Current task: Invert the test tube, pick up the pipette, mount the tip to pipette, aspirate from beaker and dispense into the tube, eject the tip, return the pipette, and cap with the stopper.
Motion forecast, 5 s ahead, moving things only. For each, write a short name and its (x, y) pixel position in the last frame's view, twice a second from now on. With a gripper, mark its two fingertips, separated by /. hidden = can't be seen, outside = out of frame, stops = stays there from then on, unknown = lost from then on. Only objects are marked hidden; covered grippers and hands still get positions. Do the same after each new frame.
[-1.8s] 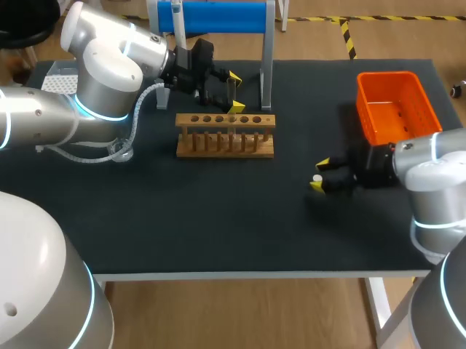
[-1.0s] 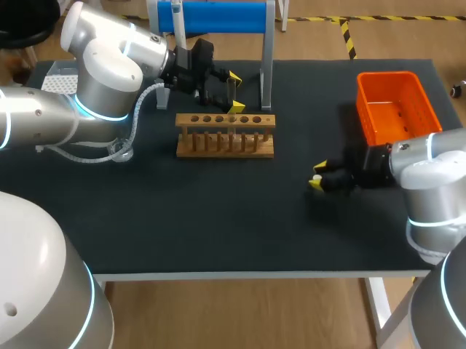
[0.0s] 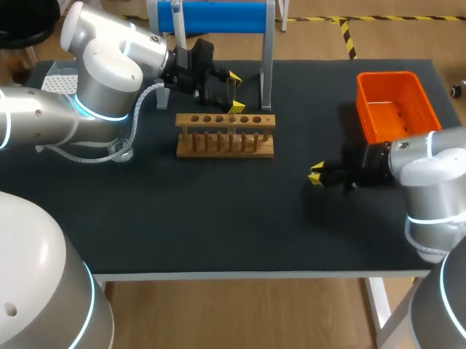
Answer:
small white stopper: (315, 176) (311, 141) (306, 107) (291, 88) (274, 75) (248, 63) (234, 61) (232, 68) (233, 72) stops
robot's right gripper: (308, 178)/(309, 173) (305, 137)/(306, 132) (297, 103)/(298, 97) (297, 104)/(298, 98) (275, 84)/(276, 78) (241, 67)/(242, 62) (228, 66)/(229, 60) (226, 73)/(227, 67) (227, 78)/(227, 73) stops

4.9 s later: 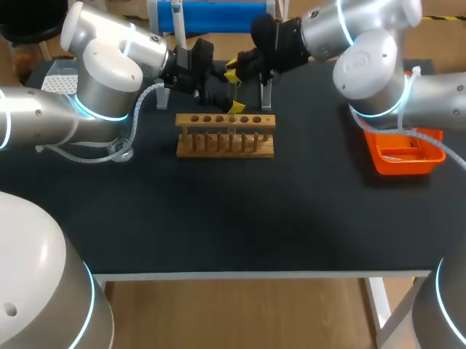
robot's right gripper: (224, 77)/(225, 71) (224, 79)/(225, 74) (225, 82)/(226, 77) (226, 84)/(228, 79) (227, 88)/(231, 71) (233, 88)/(235, 60) (241, 78)/(239, 59) (235, 66)/(235, 65) (230, 67)/(230, 67) (229, 71)/(229, 71) (228, 74)/(228, 74)

